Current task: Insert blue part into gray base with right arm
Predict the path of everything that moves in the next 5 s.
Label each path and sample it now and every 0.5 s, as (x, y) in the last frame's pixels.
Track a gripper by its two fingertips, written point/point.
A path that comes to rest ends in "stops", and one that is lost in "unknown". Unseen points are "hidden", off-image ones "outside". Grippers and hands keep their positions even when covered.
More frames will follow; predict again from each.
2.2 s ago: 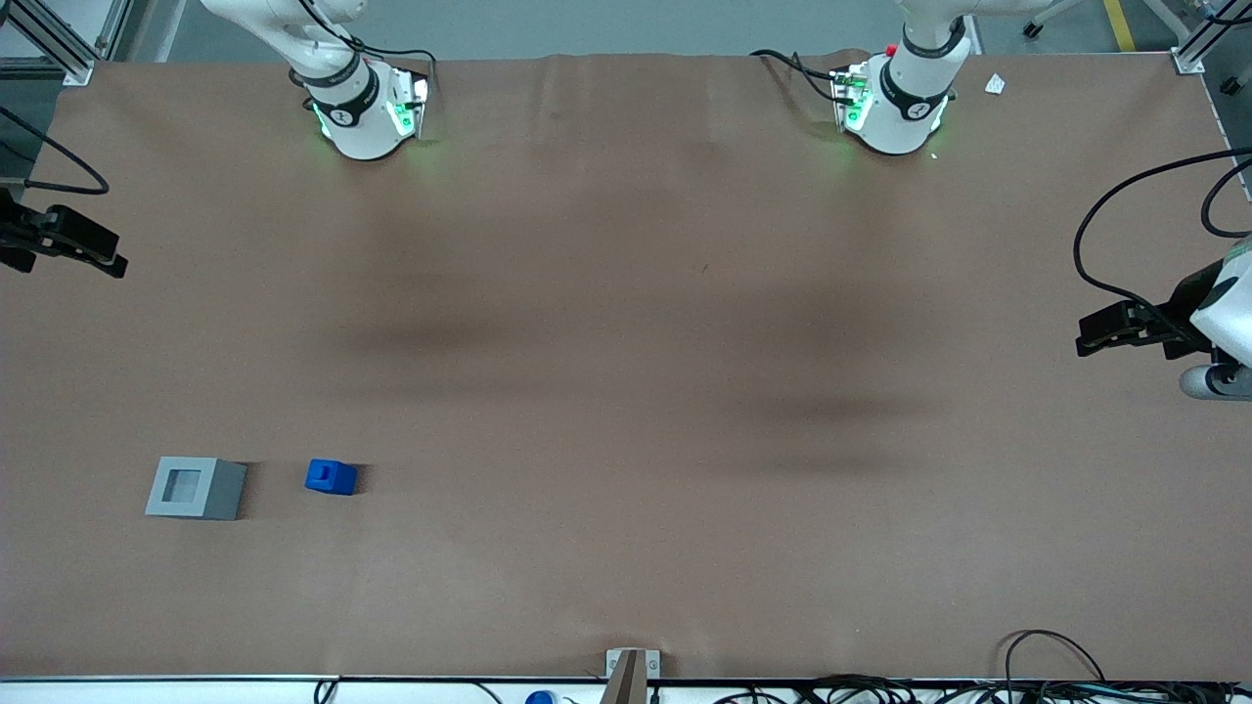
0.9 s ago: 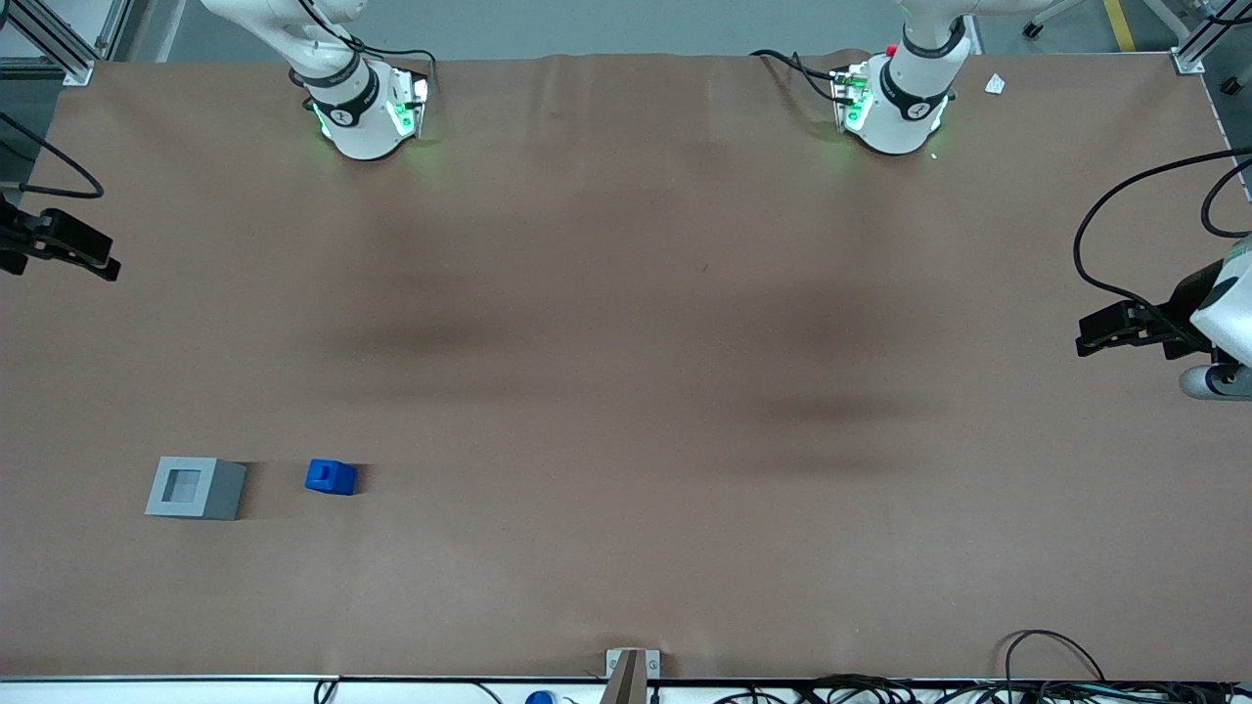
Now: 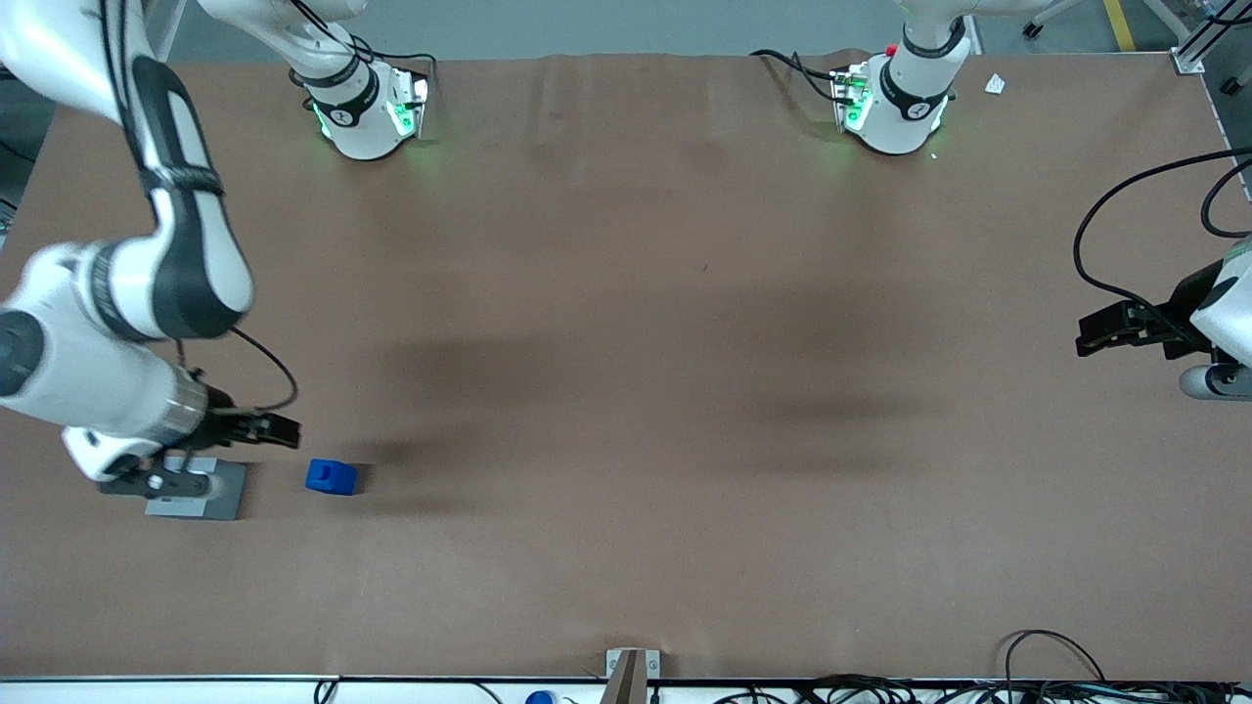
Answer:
blue part: (331, 477) (331, 477) (331, 477) (331, 477) (331, 477) (331, 477) (331, 477) (333, 479) (262, 483) (209, 484) (157, 485)
gripper: (237, 441)/(298, 443) (289, 469)/(342, 476) (295, 470)/(347, 478) (298, 477)/(349, 485) (301, 476)/(352, 484) (302, 470)/(347, 477) (312, 471)/(350, 477) (317, 474)/(345, 477) (242, 478)/(272, 481) (127, 466)/(159, 468) (135, 481)/(167, 481)

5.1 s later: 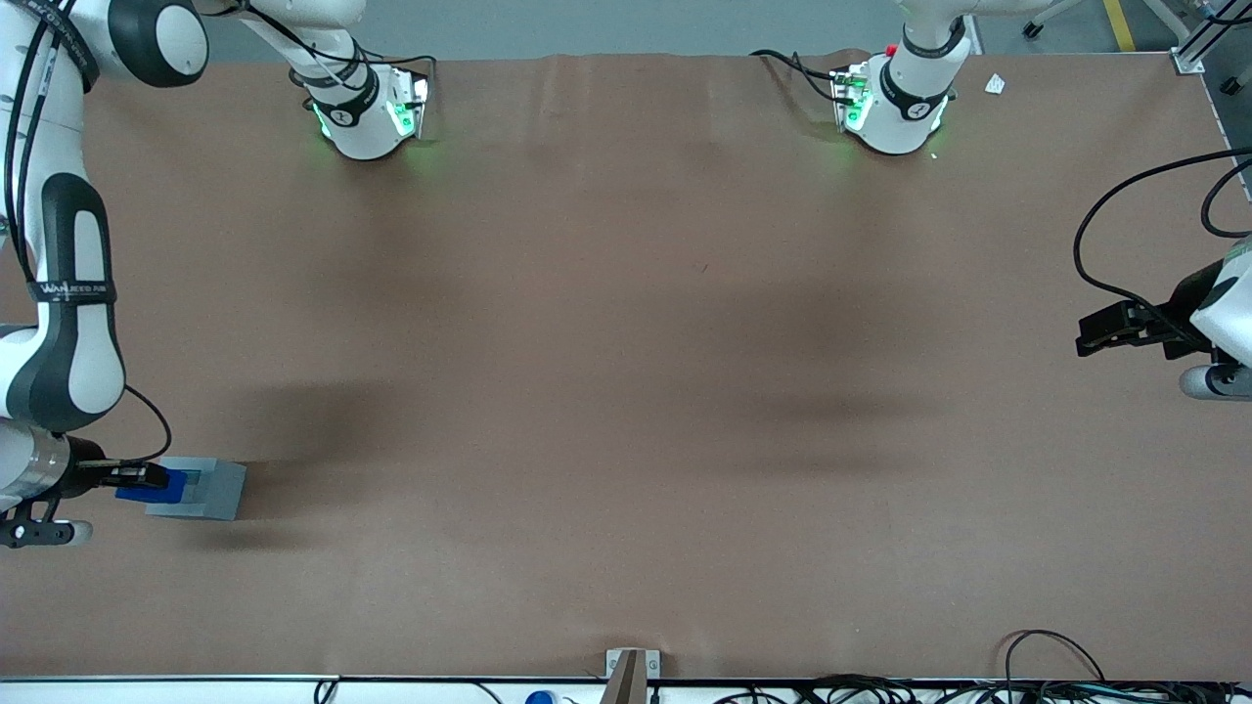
gripper: (134, 482)/(166, 482) (139, 485)/(170, 485) (142, 478)/(172, 480) (146, 476)/(176, 479) (150, 479)/(179, 482) (150, 483)/(179, 486) (152, 487)/(182, 490) (153, 488)/(182, 490) (137, 488)/(191, 492) (103, 481)/(162, 484) (16, 400)/(91, 401)

